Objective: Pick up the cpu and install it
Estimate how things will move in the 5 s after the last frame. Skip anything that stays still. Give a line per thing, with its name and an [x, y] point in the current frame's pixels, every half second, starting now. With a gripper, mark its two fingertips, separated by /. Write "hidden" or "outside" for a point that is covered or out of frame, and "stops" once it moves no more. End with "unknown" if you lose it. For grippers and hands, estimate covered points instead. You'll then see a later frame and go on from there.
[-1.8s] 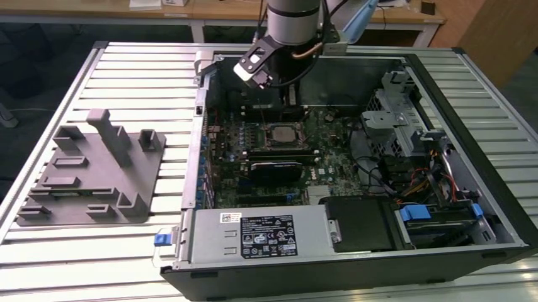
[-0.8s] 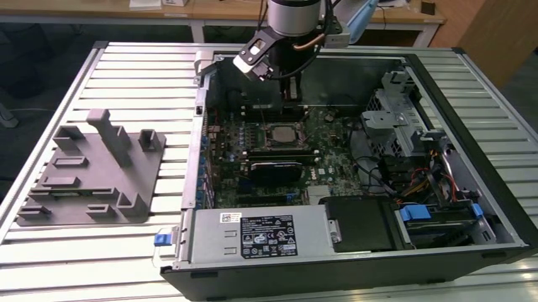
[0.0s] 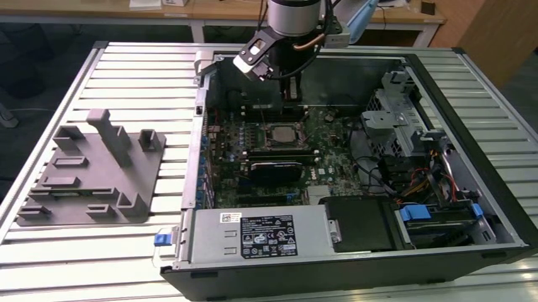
gripper: [287, 114]/[287, 113] [288, 114]/[288, 113] [291, 114]/[291, 113] [294, 113]/[294, 113] [299, 113]/[299, 113] [304, 113]/[304, 113] [309, 113]/[309, 113] [313, 113]/[313, 113] [317, 113]/[317, 113] [321, 113]/[321, 113] [325, 113]/[325, 113]

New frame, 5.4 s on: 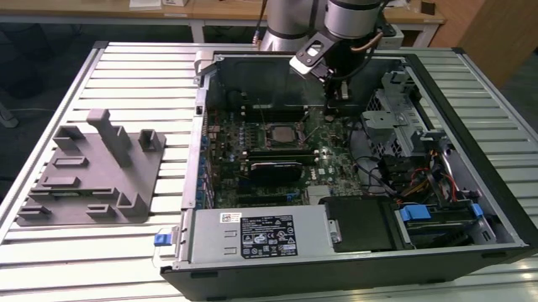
metal CPU socket load plate: [312, 128] [312, 128] [312, 128] [312, 128] [310, 127] [307, 126] [304, 126] [299, 125] [289, 131] [283, 135] [283, 135]
gripper: [328, 114]/[328, 113] [328, 116]/[328, 116] [327, 119]/[327, 118] [325, 120]/[325, 120] [323, 121]/[323, 120] [319, 121]/[319, 121] [314, 121]/[314, 121] [308, 121]/[308, 121] stops

